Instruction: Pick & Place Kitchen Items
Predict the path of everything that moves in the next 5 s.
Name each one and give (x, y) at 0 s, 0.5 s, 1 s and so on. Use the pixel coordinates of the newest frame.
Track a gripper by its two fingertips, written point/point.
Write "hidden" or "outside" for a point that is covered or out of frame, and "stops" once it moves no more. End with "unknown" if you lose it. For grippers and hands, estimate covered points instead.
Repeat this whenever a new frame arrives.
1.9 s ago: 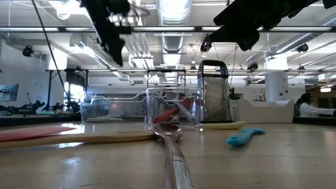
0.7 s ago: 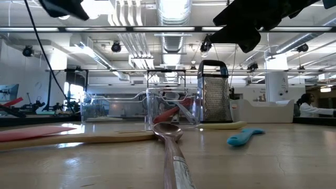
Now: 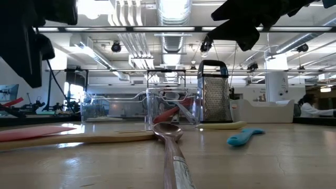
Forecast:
pink silicone spatula: (29, 133) (29, 133) (29, 133) (29, 133) (29, 133) (30, 132) (37, 131) (41, 105) (48, 75) (68, 69) (94, 73)
robot's left gripper: (39, 83)/(30, 73) (36, 113)/(27, 93) (38, 128)/(35, 108) (48, 135)/(46, 116) (48, 142)/(45, 122) (36, 141)/(30, 118) (33, 149)/(28, 136) (47, 108)/(46, 107) (71, 56)/(71, 55) (104, 56)/(104, 56) (118, 45)/(118, 44)
robot's right gripper: (213, 19)/(209, 36) (213, 19)/(209, 36) (213, 19)/(209, 36) (213, 18)/(209, 36) (214, 19)/(209, 36) (214, 19)/(209, 36) (214, 19)/(209, 36) (214, 19)/(209, 36) (213, 19)/(210, 37) (186, 10)/(183, 31) outside/(179, 24)

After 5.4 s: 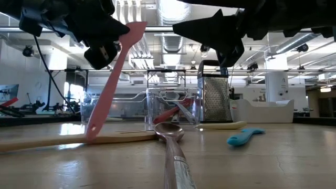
pink silicone spatula: (114, 77) (127, 56) (140, 34) (153, 13) (180, 8) (201, 4) hidden hidden hidden hidden hidden
robot's left gripper: (129, 35)/(129, 34) (137, 10)/(137, 9) outside outside outside outside outside outside outside outside outside
robot's right gripper: outside/(175, 28) (167, 17)/(169, 41) (158, 4)/(161, 29) outside/(141, 9) (139, 4)/(139, 5) outside outside outside outside outside outside

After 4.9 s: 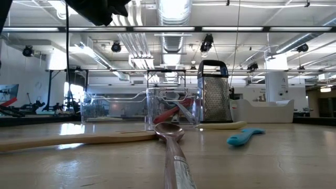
pink silicone spatula: hidden hidden hidden (223, 2) hidden hidden hidden (216, 5) (212, 17) (262, 42) (263, 47)
robot's left gripper: outside outside outside outside (122, 13)/(121, 9) outside outside outside (144, 10)/outside (158, 20)/(156, 9) (151, 20)/(148, 5)
robot's right gripper: outside outside outside outside outside outside outside outside (169, 11)/(169, 12) (237, 49)/(237, 49) (253, 44)/(253, 44)

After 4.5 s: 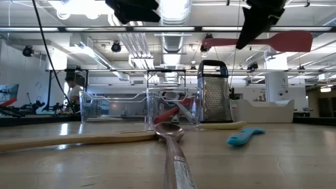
pink silicone spatula: (262, 42) (263, 47) (262, 58) (260, 74) (258, 88) (257, 97) (255, 102) stops
robot's left gripper: (158, 20)/(156, 9) (151, 20)/(148, 5) (151, 12)/outside (151, 12)/outside (151, 19)/(148, 6) (151, 19)/(148, 6) (151, 19)/(148, 6) (151, 19)/(148, 6) (151, 21)/(148, 9) (150, 24)/(148, 12) (150, 23)/(146, 8)
robot's right gripper: (237, 49)/(237, 49) (253, 44)/(253, 44) (246, 59)/(246, 59) (245, 78)/(245, 78) (247, 89)/(247, 89) (246, 99)/(246, 99) (246, 105)/(247, 105) (248, 97)/(252, 95) (250, 69)/(253, 69) (252, 41)/(252, 41) outside

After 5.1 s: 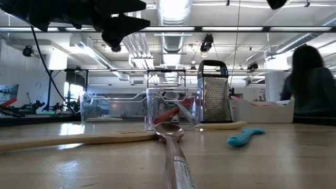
light wooden slotted spatula: (79, 139) (79, 139) (79, 139) (79, 139) (79, 139) (82, 139) (81, 138) (78, 137) (76, 136) (73, 135) (91, 112)
robot's left gripper: (150, 23)/(146, 7) (110, 64)/(101, 46) (89, 72)/(86, 55) (81, 84)/(84, 80) (83, 107)/(89, 104) (72, 144)/(83, 142) (66, 152)/(76, 155) (63, 145)/(70, 150) (56, 142)/(61, 149) (69, 149)/(71, 151) (81, 130)/(84, 132)
robot's right gripper: outside outside outside outside (262, 13)/(262, 14) (264, 15)/(263, 15) stops

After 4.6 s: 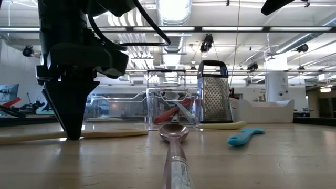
light wooden slotted spatula: (72, 135) (96, 107) (120, 79) (141, 59) (152, 72) (163, 85) (170, 94) (169, 98) (169, 106) stops
robot's left gripper: (69, 150)/(71, 153) (88, 122)/(90, 123) (113, 91)/(116, 90) (158, 40)/(162, 37) (166, 41)/(169, 39) (174, 68)/(177, 67) (175, 86)/(178, 84) (171, 88)/(176, 86) (171, 80)/(181, 73) (169, 27)/(176, 16) (144, 17)/(151, 10)
robot's right gripper: (264, 13)/(264, 13) (265, 13)/(265, 13) (264, 13)/(264, 13) (266, 18)/(266, 18) (257, 25)/(257, 25) (252, 34)/(252, 34) (257, 44)/(258, 44) (258, 45)/(259, 46) (258, 45)/(258, 45) (258, 45)/(258, 45) (263, 49)/(263, 50)

